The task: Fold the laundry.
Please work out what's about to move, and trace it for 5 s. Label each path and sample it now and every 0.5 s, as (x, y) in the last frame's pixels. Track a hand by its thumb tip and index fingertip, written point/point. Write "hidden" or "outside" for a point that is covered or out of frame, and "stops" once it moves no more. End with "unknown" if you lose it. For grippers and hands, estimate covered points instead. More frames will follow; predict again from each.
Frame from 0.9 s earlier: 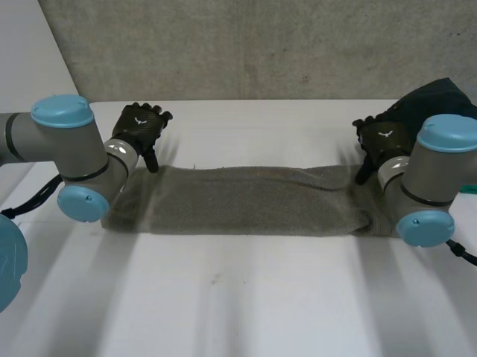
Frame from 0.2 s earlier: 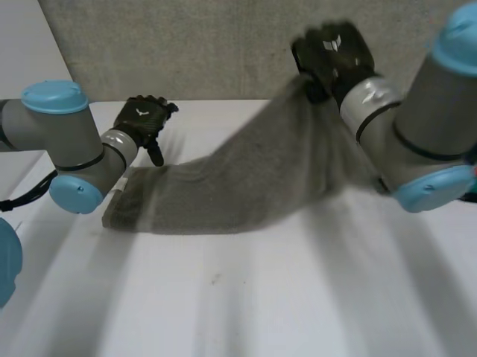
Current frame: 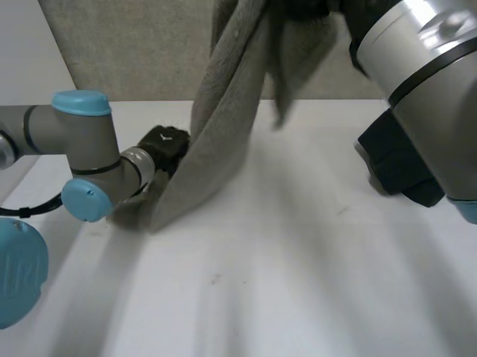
grey towel: (231, 98) (239, 103) (248, 146) (250, 166) (250, 166) (262, 140) (276, 107) (252, 134) (236, 109) (231, 39) (222, 158)
left robot hand: (172, 176)/(188, 151) (158, 143)/(168, 123) (146, 183)/(159, 151) (139, 204)/(155, 160) (138, 199)/(155, 150) (154, 204)/(167, 166) (173, 213)/(181, 188) (115, 139)/(121, 117) (74, 68)/(83, 49) (58, 13)/(71, 0) (89, 192)/(102, 172)
right robot hand: (295, 15)/(283, 0) (325, 72)/(315, 52) (349, 185)/(333, 150) (354, 184)/(341, 150) (352, 186)/(340, 165) (350, 114)/(337, 103) (347, 19)/(334, 17) (375, 68)/(361, 51) (381, 79)/(370, 56) (368, 40)/(363, 22) (356, 188)/(335, 162)

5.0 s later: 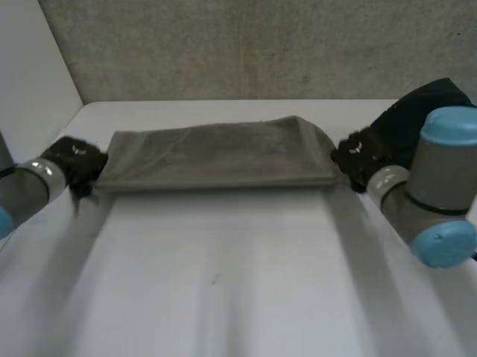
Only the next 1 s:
grey towel: (222, 158) (224, 216) (219, 198)
left robot hand: (89, 192)/(102, 172) (78, 206)/(104, 186) (107, 172)/(132, 130)
right robot hand: (356, 188)/(335, 162) (369, 219)/(346, 198) (345, 170)/(332, 127)

